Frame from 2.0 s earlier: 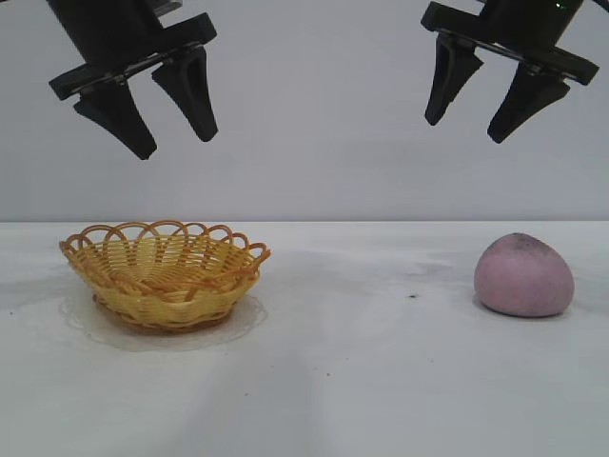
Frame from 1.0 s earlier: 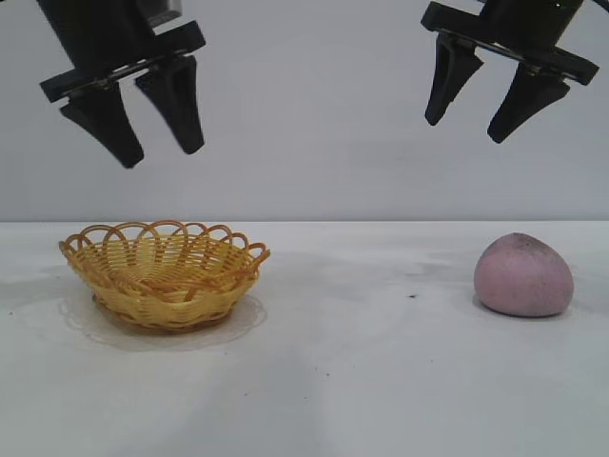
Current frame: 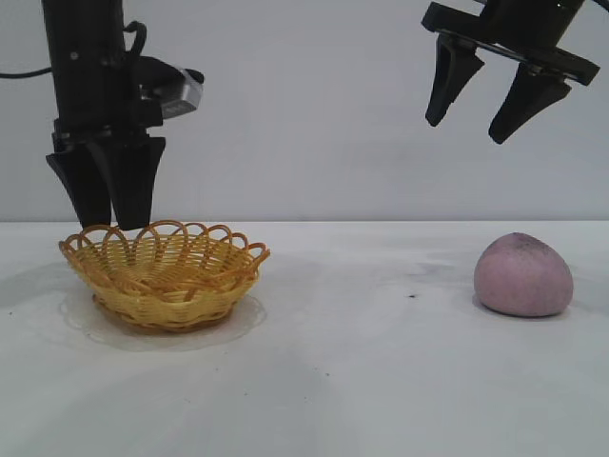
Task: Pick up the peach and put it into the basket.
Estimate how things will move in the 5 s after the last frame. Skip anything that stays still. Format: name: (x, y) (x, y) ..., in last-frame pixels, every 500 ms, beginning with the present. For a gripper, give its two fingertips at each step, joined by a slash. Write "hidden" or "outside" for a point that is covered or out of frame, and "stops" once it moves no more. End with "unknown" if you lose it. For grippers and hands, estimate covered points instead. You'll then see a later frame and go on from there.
yellow wicker basket: (165, 276) (189, 267) (213, 258) (237, 216) (279, 219) (283, 254) (281, 271) (285, 268) stops
left gripper: (98, 228)/(135, 228) (114, 226)/(143, 228) (131, 224)/(150, 228) (145, 193)/(162, 192) (176, 232)/(185, 210) (178, 264)/(189, 240) (167, 269)/(216, 232) (135, 230)/(187, 204) (42, 190)/(88, 188) (0, 173)/(3, 179) outside

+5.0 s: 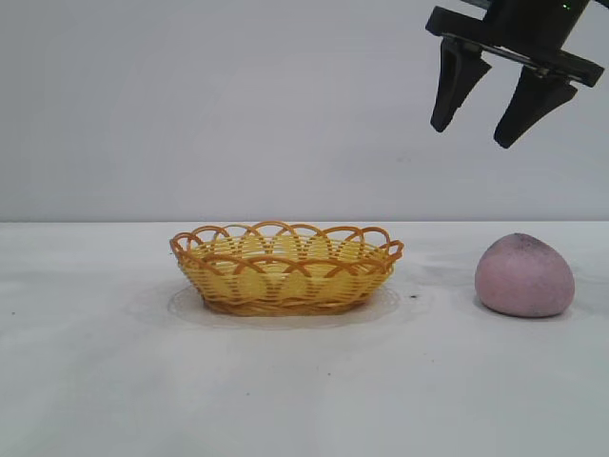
pink peach: (523, 277) (523, 277) (523, 277) (523, 277) (523, 277) (524, 277) (525, 278) (528, 279) (489, 231) (352, 159) (284, 232)
right gripper: (438, 129)/(502, 145) (438, 129)/(502, 145) (438, 129)/(502, 145) (438, 129)/(502, 145) (438, 131)/(502, 148) (457, 166)/(520, 179) (484, 217)/(544, 225) (514, 262)/(561, 262) (490, 212)/(512, 202) (357, 143)/(378, 133) (286, 218)/(310, 211)

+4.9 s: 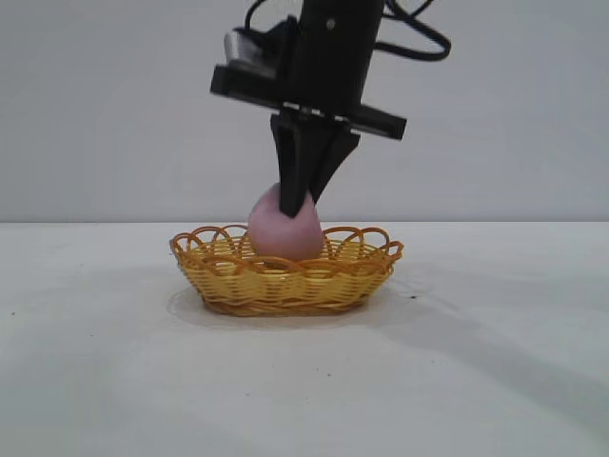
pink peach: (285, 226) (283, 252) (284, 258) (276, 257) stops
right gripper: (289, 214)/(308, 206) (276, 229)/(317, 229) (293, 206)/(336, 206) (412, 139)/(453, 143) (494, 129)/(528, 132) (575, 121)/(600, 125) outside outside outside outside outside

